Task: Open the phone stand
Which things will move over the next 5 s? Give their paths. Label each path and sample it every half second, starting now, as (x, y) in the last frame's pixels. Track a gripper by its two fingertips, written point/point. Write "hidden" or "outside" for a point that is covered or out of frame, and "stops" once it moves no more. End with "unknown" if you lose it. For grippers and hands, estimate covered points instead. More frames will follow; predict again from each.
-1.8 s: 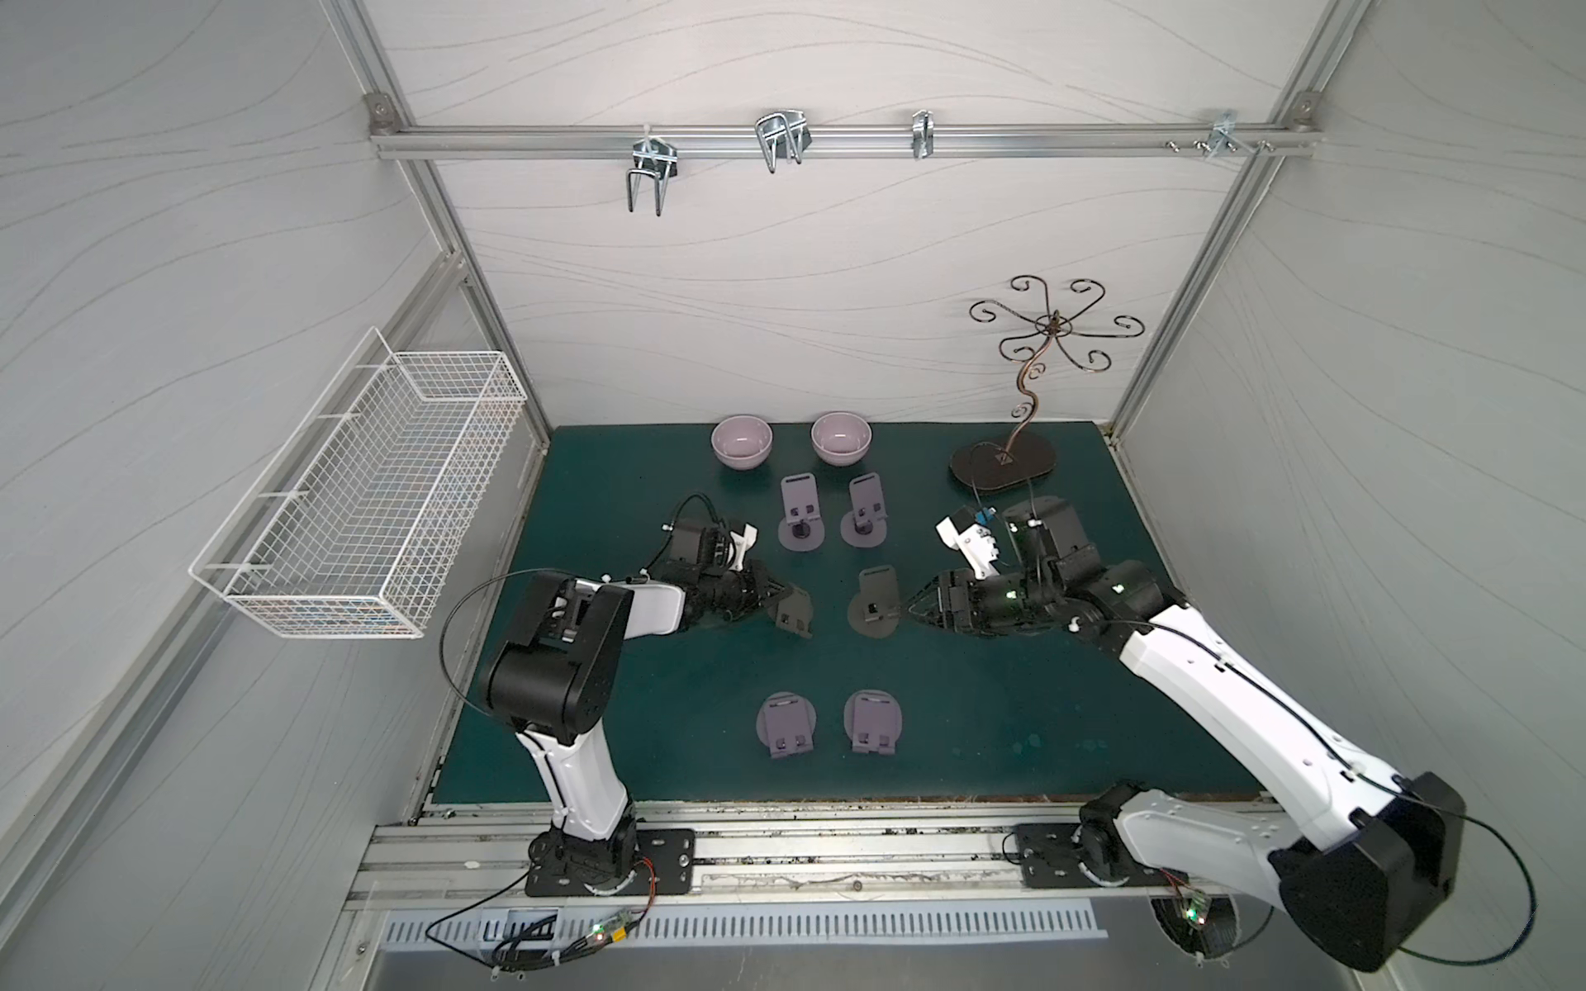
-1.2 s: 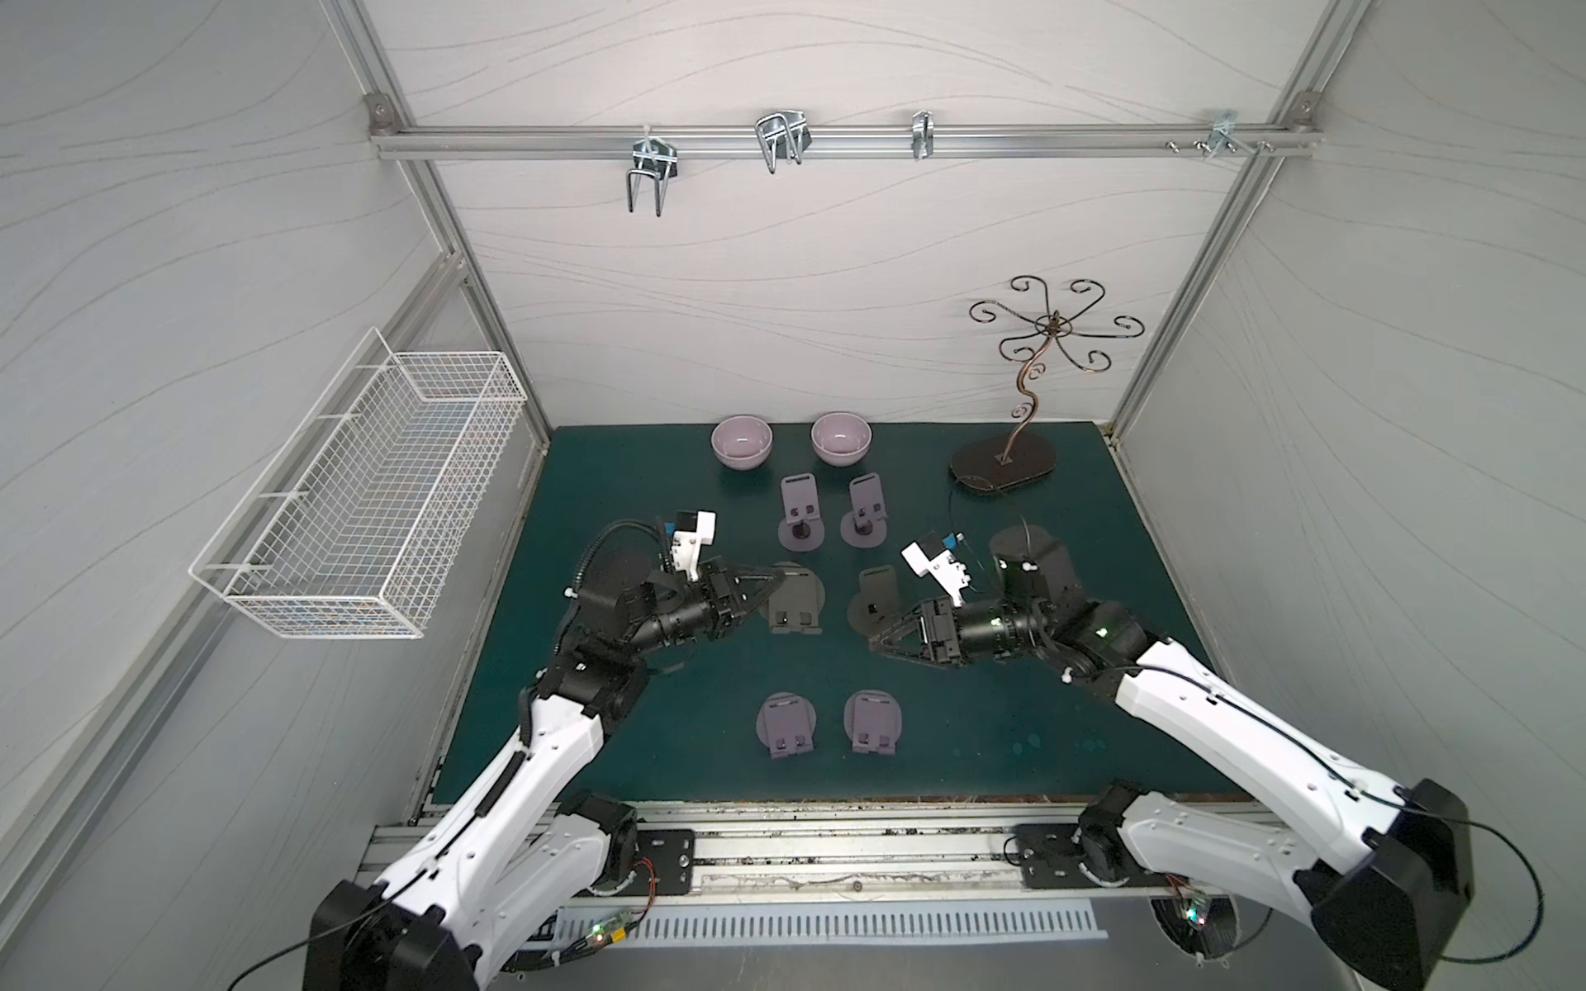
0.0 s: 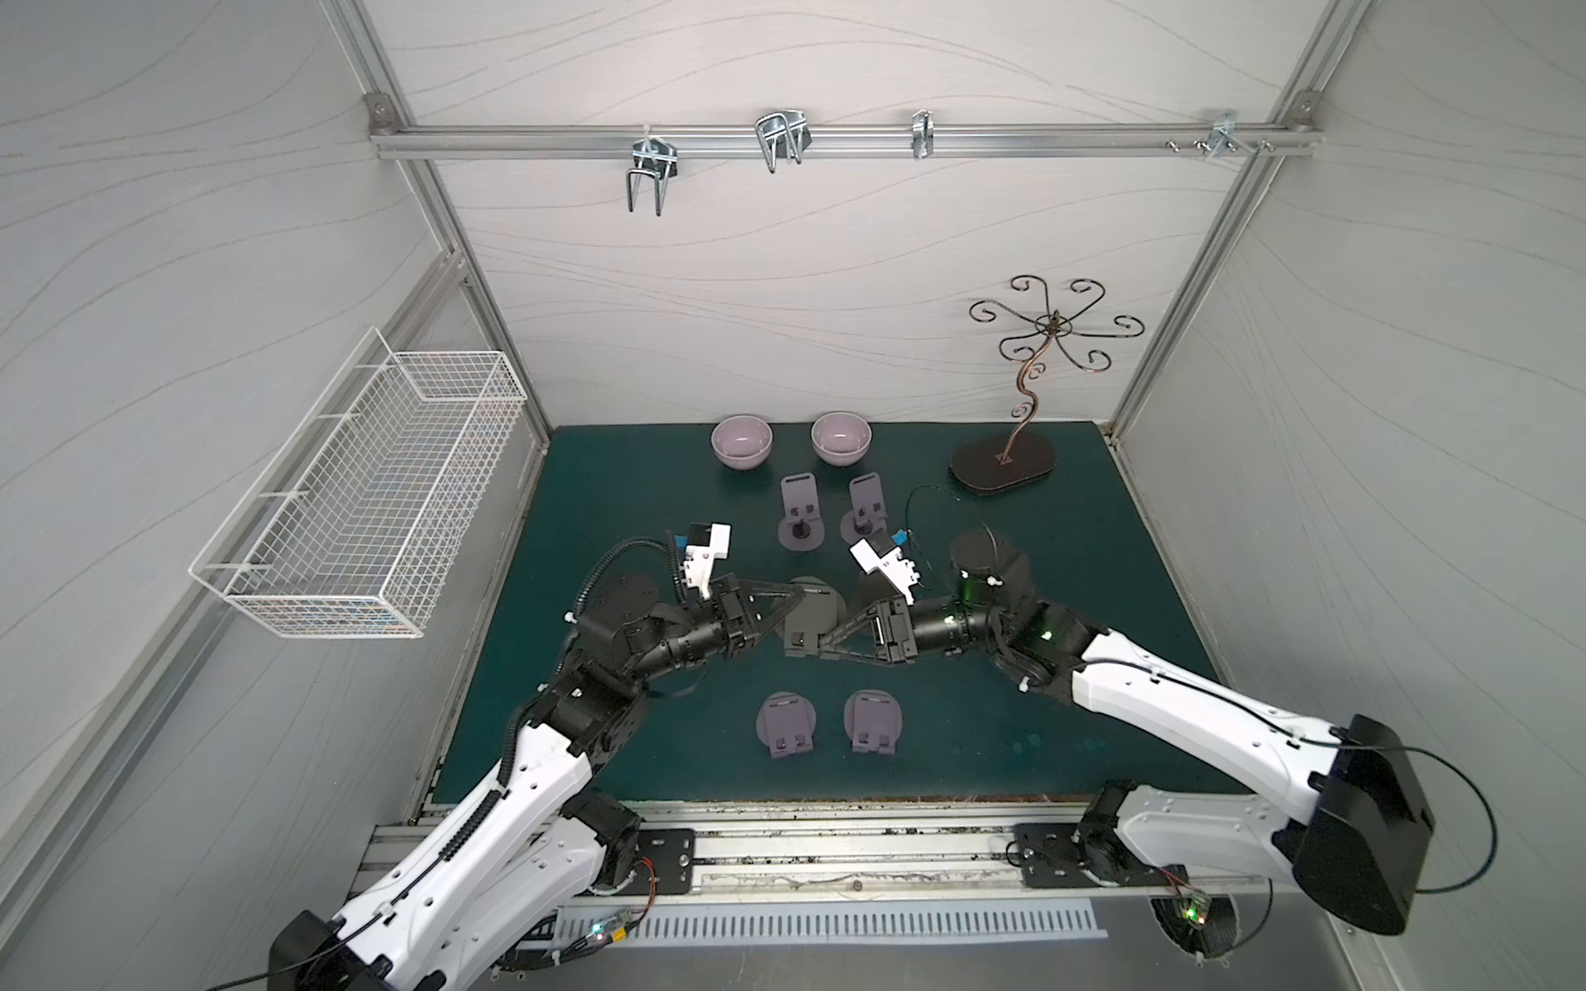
dark grey phone stand: (813, 617) (815, 619) (820, 622) (819, 622) (810, 624) (806, 620) (820, 616) (835, 595) (845, 581) (836, 582) (817, 594)
left gripper: (808, 590)/(800, 602) (810, 590)/(803, 602) (815, 592)/(808, 605) (815, 591)/(808, 603) (811, 575)/(802, 588) (798, 553)/(794, 565) (816, 553)/(813, 565) (831, 537)/(826, 549) (836, 526)/(833, 538) (834, 529)/(831, 540) (821, 546)/(818, 556)
right gripper: (820, 639)/(820, 652) (857, 614)/(855, 629) (842, 629)/(840, 642) (839, 633)/(837, 645) (822, 648)/(824, 661) (817, 660)/(821, 671) (830, 657)/(834, 666) (843, 630)/(848, 640) (881, 589)/(886, 605) (916, 580)/(923, 602) (916, 578)/(921, 599)

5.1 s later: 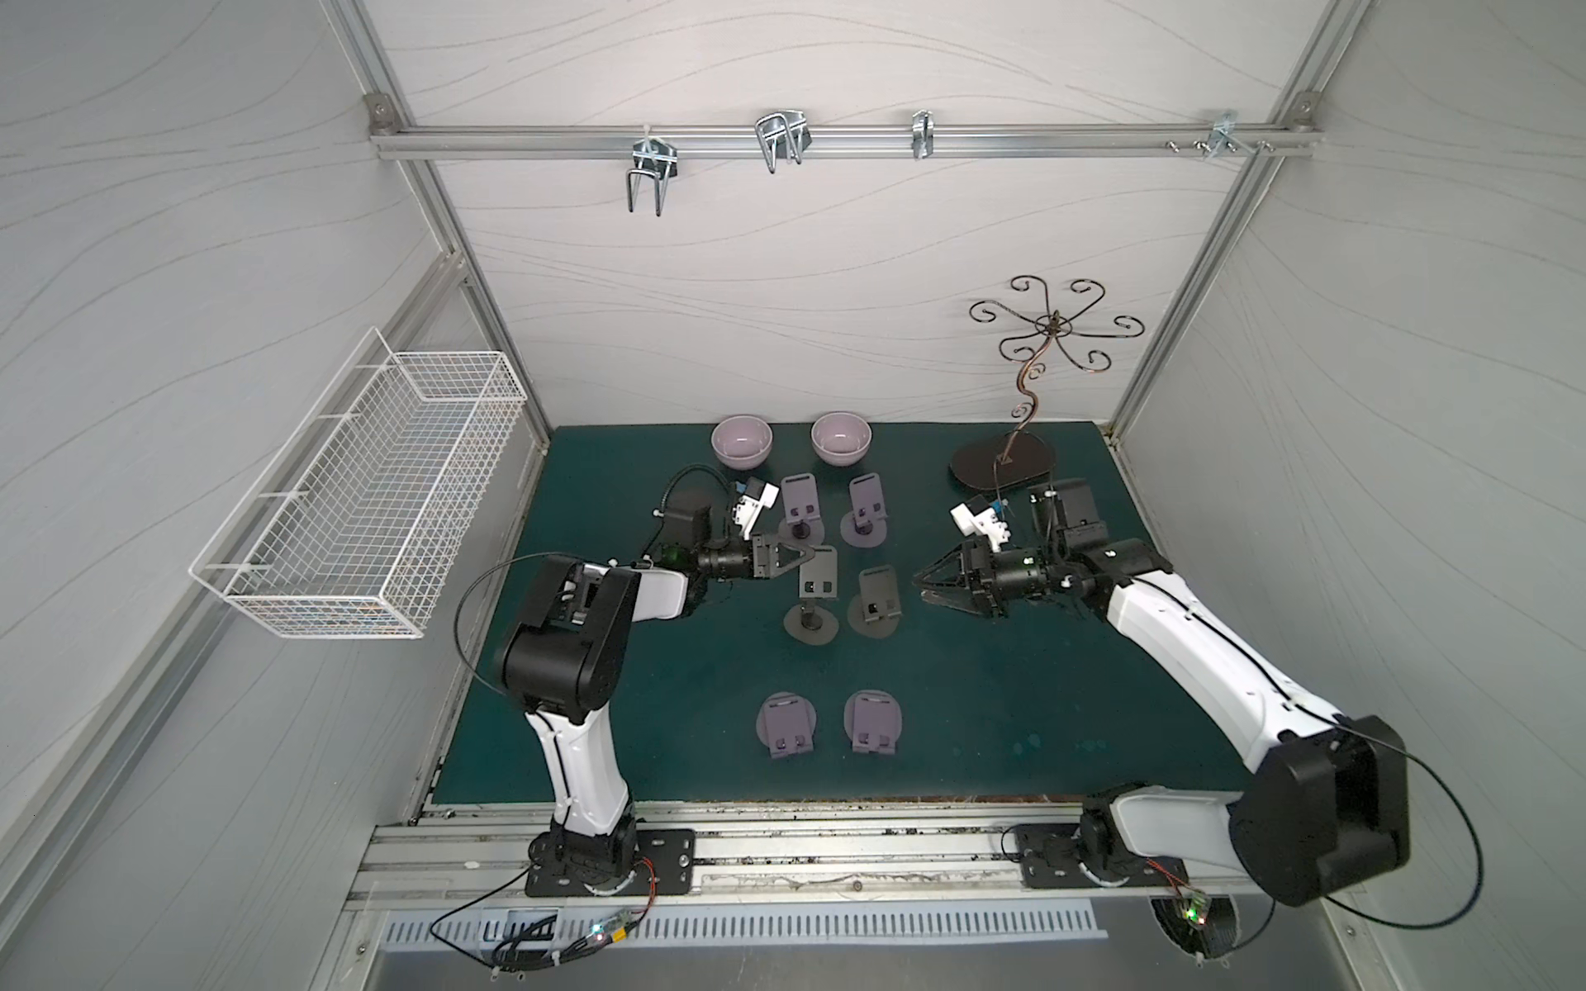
left gripper: (818, 550)/(815, 560) (813, 538)/(810, 545) (811, 534)/(808, 543) (806, 529)/(800, 545) (781, 510)/(776, 528) (848, 637)/(835, 649) (865, 709)/(852, 718) (876, 706)/(863, 716) (886, 700)/(872, 712) stops
right gripper: (914, 577)/(919, 597) (909, 580)/(912, 600) (904, 579)/(907, 599) (904, 578)/(907, 597) (917, 575)/(922, 595) (952, 627)/(957, 642) (961, 684)/(969, 701) (951, 678)/(959, 696) stops

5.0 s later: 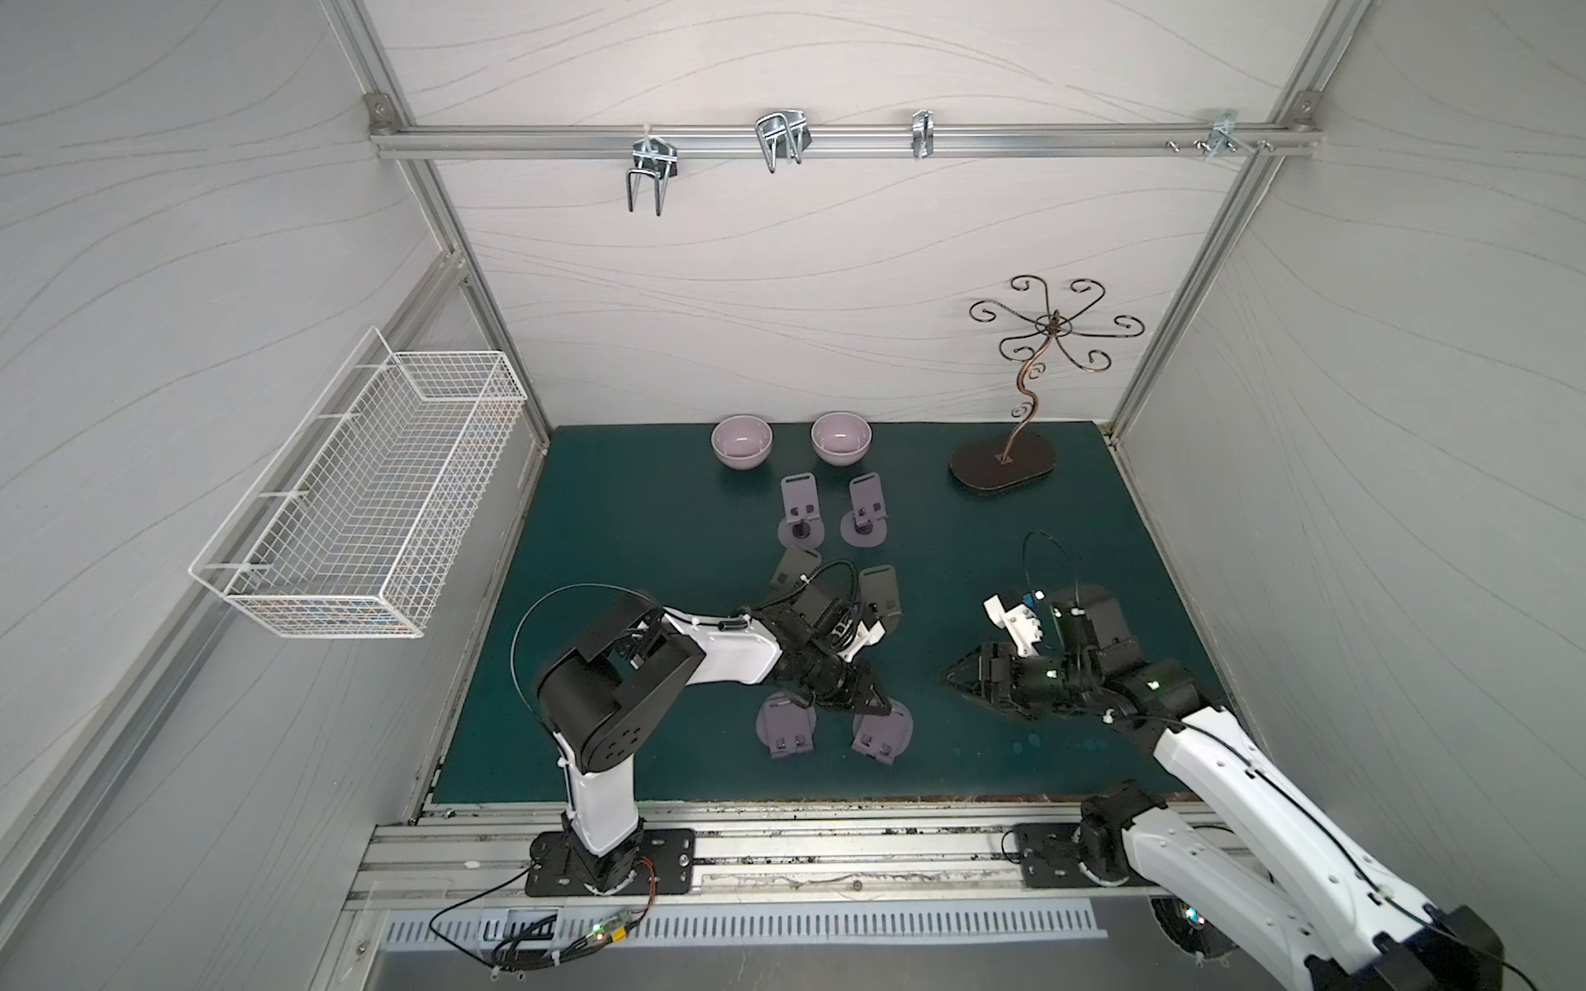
purple phone stand: (882, 728) (880, 733) (875, 678) (870, 667) (870, 667) (872, 669) (870, 669) (867, 669) (854, 660) (842, 642) (843, 639)
left gripper: (892, 706)/(877, 716) (890, 709)/(875, 716) (876, 650)/(868, 663) (870, 642)/(863, 654) (870, 642)/(863, 654) (870, 643)/(865, 654) (868, 642)/(863, 653) (866, 640)/(861, 652) (860, 625)/(853, 638) (857, 594)/(850, 607) (850, 592)/(845, 602)
right gripper: (944, 674)/(952, 691) (942, 676)/(949, 694) (932, 674)/(940, 691) (902, 685)/(904, 700) (897, 677)/(902, 693) (911, 656)/(915, 672) (901, 664)/(903, 680) (894, 667)/(896, 684) (879, 667)/(882, 685) (862, 664)/(860, 681) (863, 664)/(858, 676)

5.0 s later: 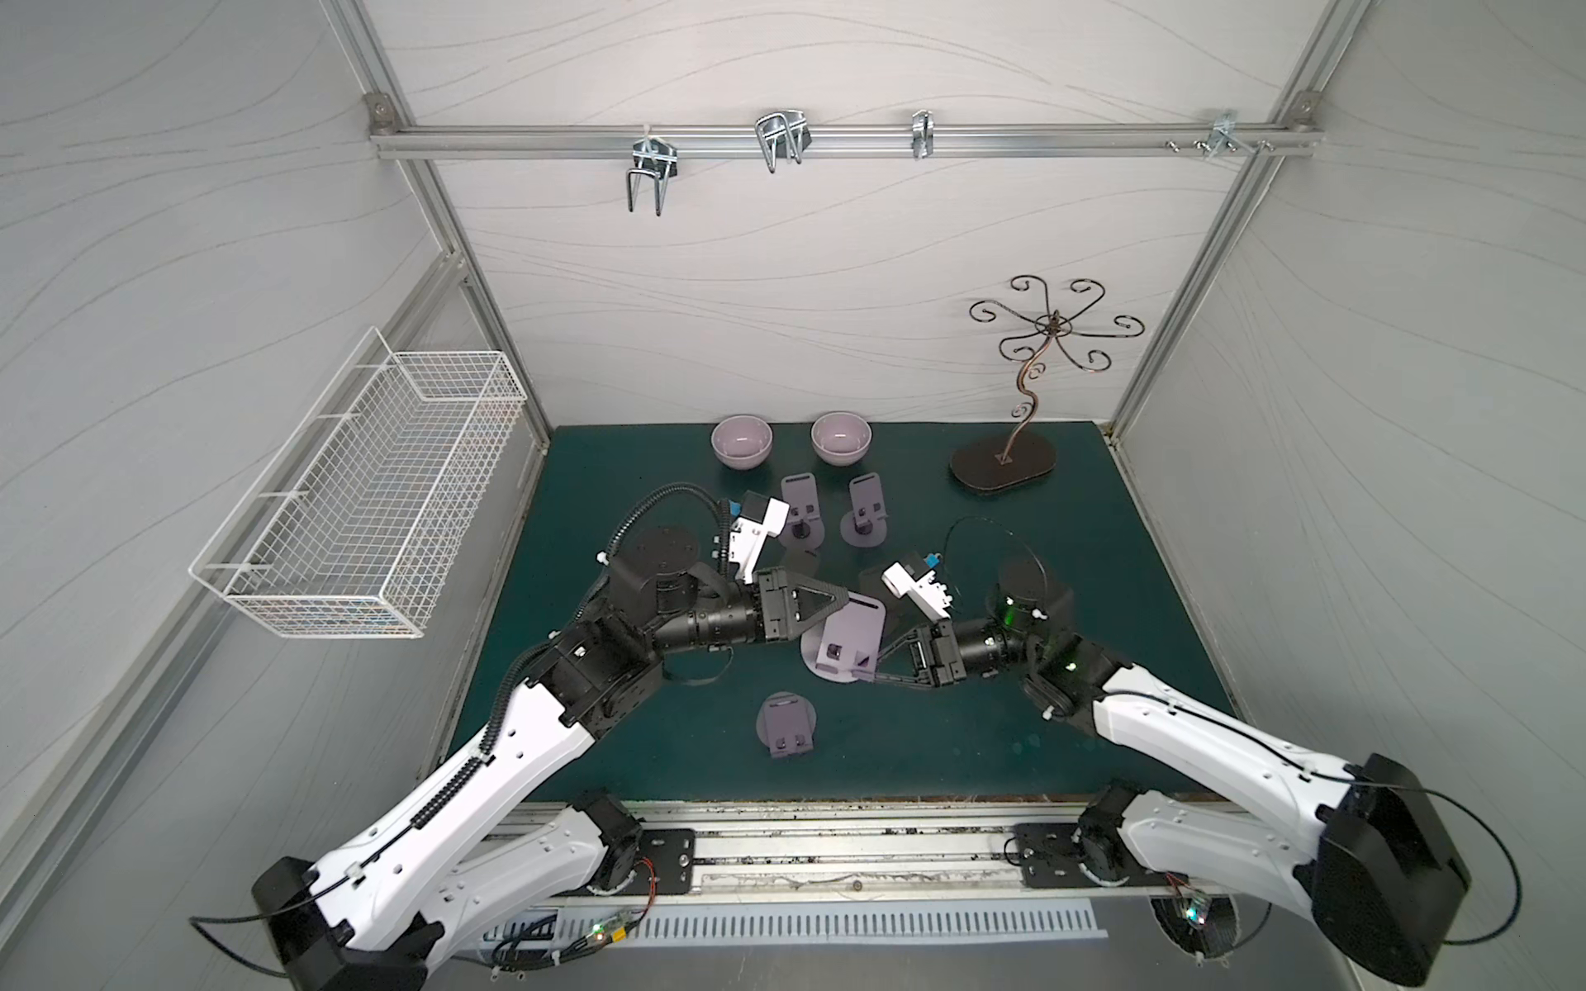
purple phone stand: (842, 639) (848, 639) (847, 636) (859, 631) (866, 626) (889, 606) (897, 625) (909, 698) (906, 705) stops
left gripper: (850, 592)/(845, 602) (850, 592)/(845, 602) (844, 589)/(839, 601) (857, 584)/(850, 596) (867, 577)/(860, 591) (883, 560)/(875, 573) (894, 580)/(887, 593) (919, 654)/(909, 666) (915, 662)/(906, 675) (908, 665)/(898, 677) (894, 654)/(883, 667)
right gripper: (862, 664)/(857, 676) (867, 666)/(865, 676) (869, 666)/(867, 678) (879, 664)/(881, 675) (882, 660)/(887, 670) (908, 635)/(913, 647) (955, 621)/(964, 637) (978, 621)/(989, 638) (991, 618)/(1004, 637) (1011, 625)/(1023, 647) (1006, 625)/(1019, 645)

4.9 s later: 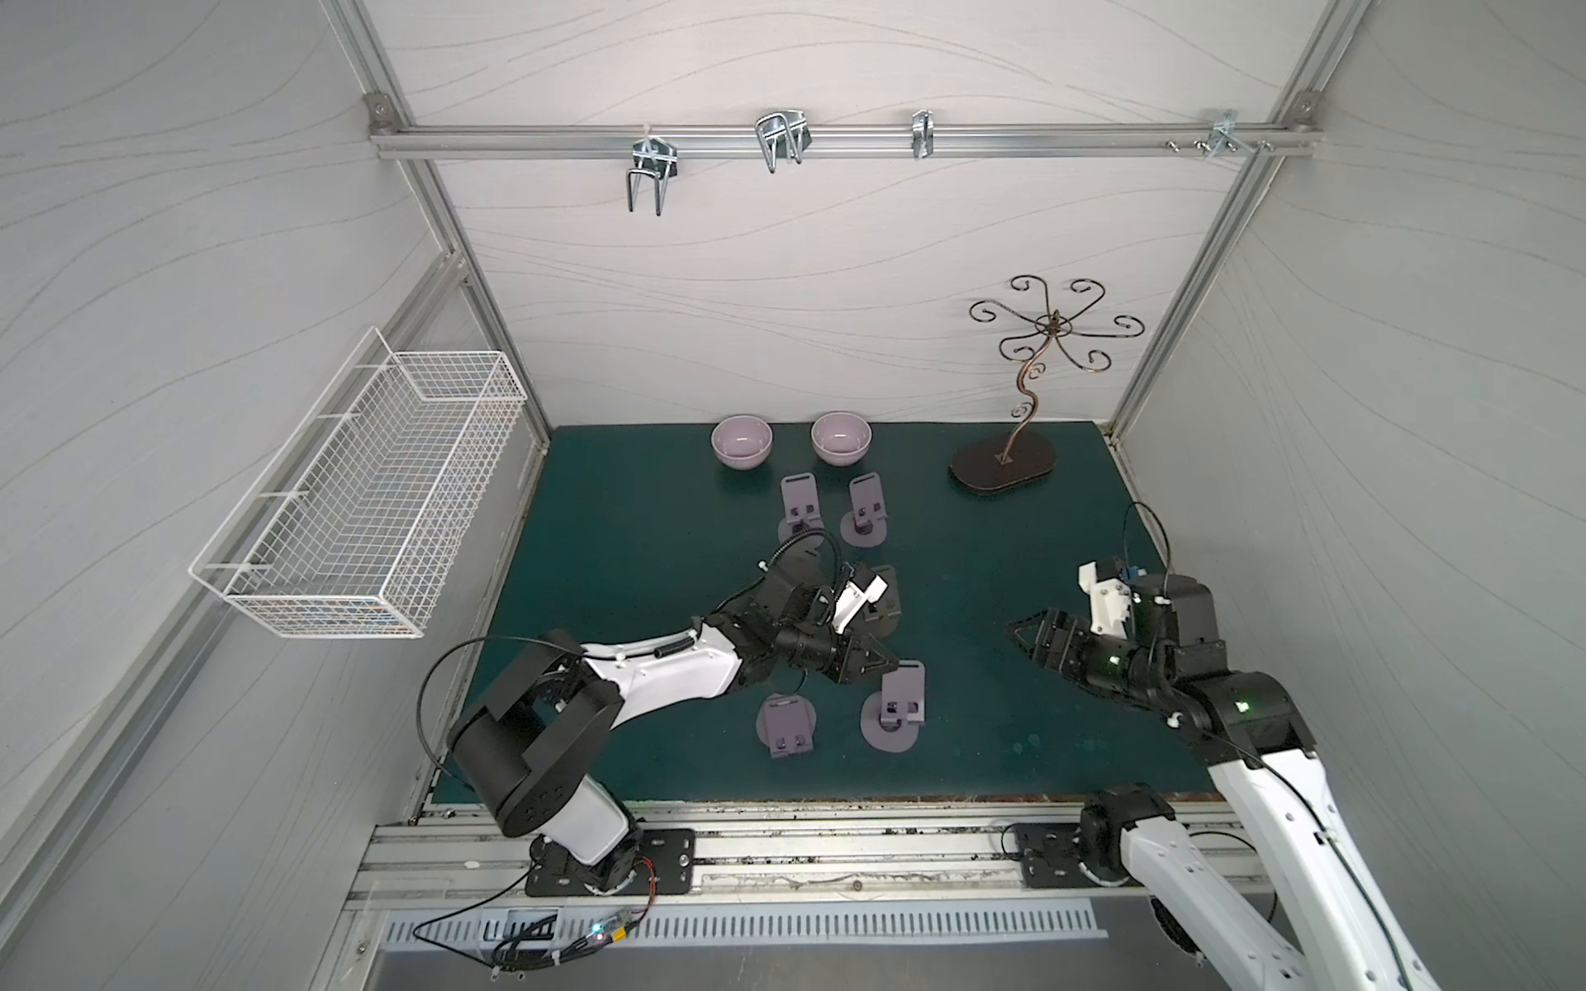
purple phone stand: (786, 723) (786, 723) (786, 723) (786, 723) (786, 723) (790, 723) (798, 721) (805, 690) (810, 655) stops
left gripper: (902, 659)/(892, 671) (860, 634)/(848, 649) (790, 709)/(781, 726) (788, 716)/(778, 731) (790, 706)/(781, 723) (803, 704)/(793, 716) (807, 696)/(799, 706) (810, 661)/(804, 672) (813, 622)/(808, 635) stops
right gripper: (1009, 627)/(1021, 647) (996, 617)/(1009, 639) (949, 634)/(959, 652) (924, 637)/(934, 654) (917, 639)/(927, 657) (914, 639)/(924, 657) (914, 639)/(924, 657) (893, 661)/(898, 676) (864, 685)/(865, 697) (842, 675)/(844, 687) (831, 669)/(833, 682)

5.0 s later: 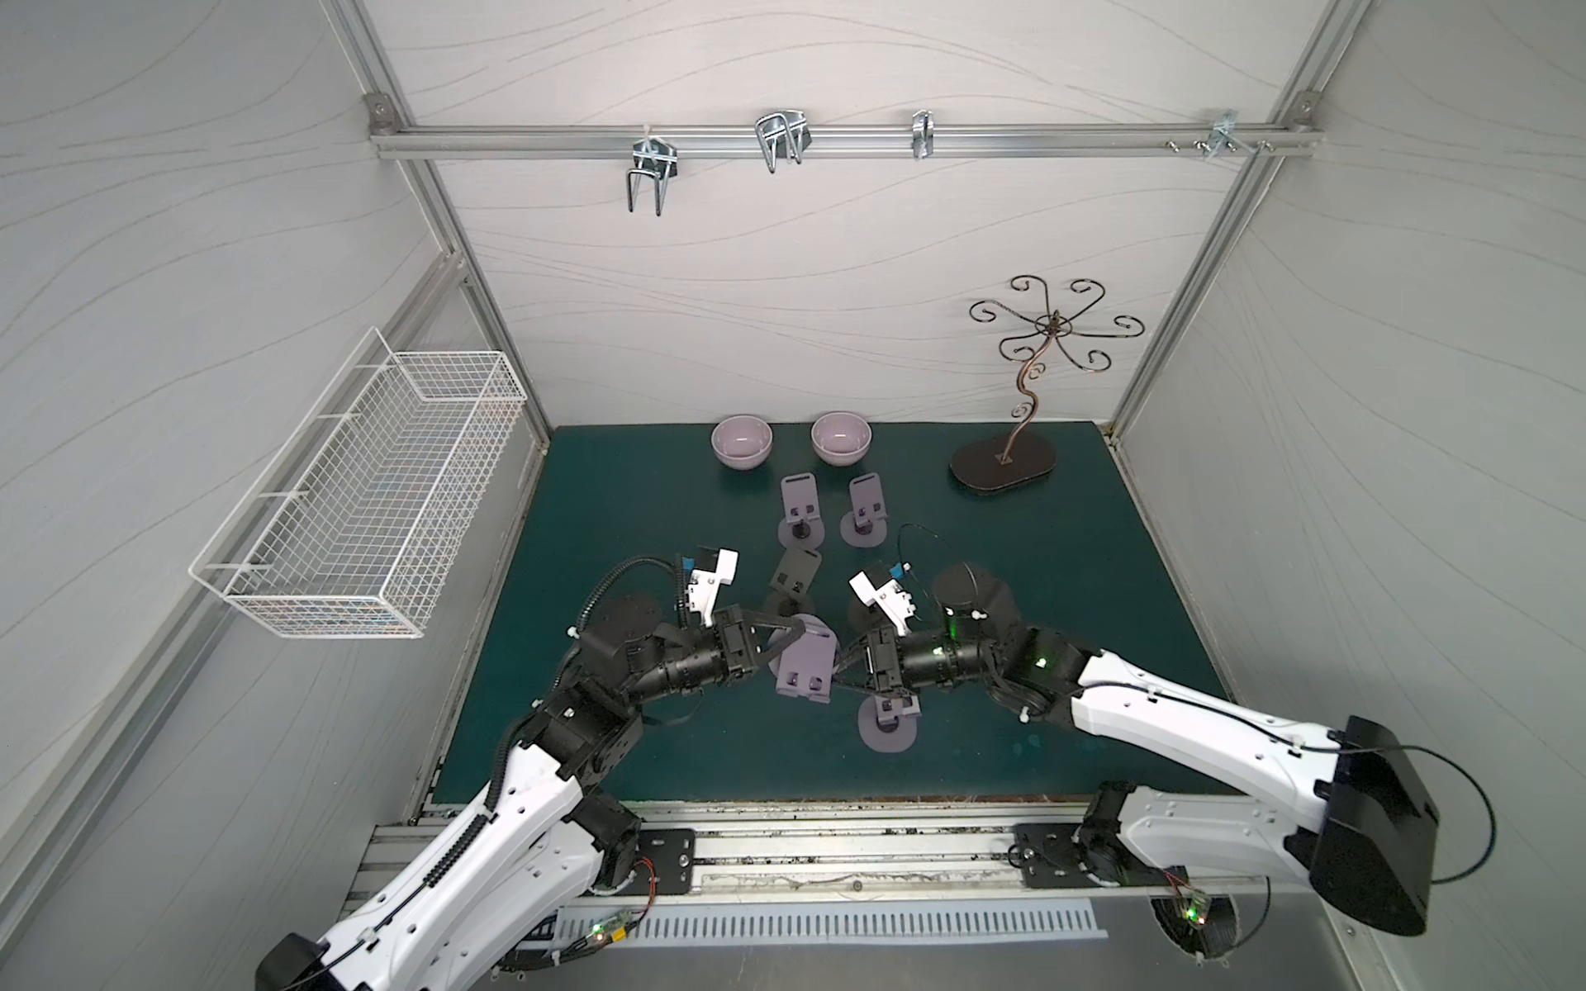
purple phone stand: (803, 657) (803, 647) (806, 641) (811, 636) (811, 616) (812, 550) (819, 553) (819, 571) (819, 580) (820, 592) (818, 607)
left gripper: (805, 627)/(800, 637) (803, 612)/(798, 624) (808, 605)/(803, 617) (809, 595)/(804, 606) (809, 574)/(804, 584) (805, 511)/(802, 521) (807, 508)/(803, 520) (805, 526)/(800, 538) (804, 534)/(799, 547) (809, 543)/(805, 556) (816, 557)/(811, 569)
right gripper: (830, 669)/(833, 681) (828, 657)/(830, 671) (826, 659)/(827, 671) (833, 661)/(834, 671) (841, 669)/(844, 679) (858, 675)/(863, 685) (867, 628)/(872, 641) (856, 603)/(860, 616) (840, 602)/(840, 614) (834, 613)/(833, 625) (831, 631)/(833, 641)

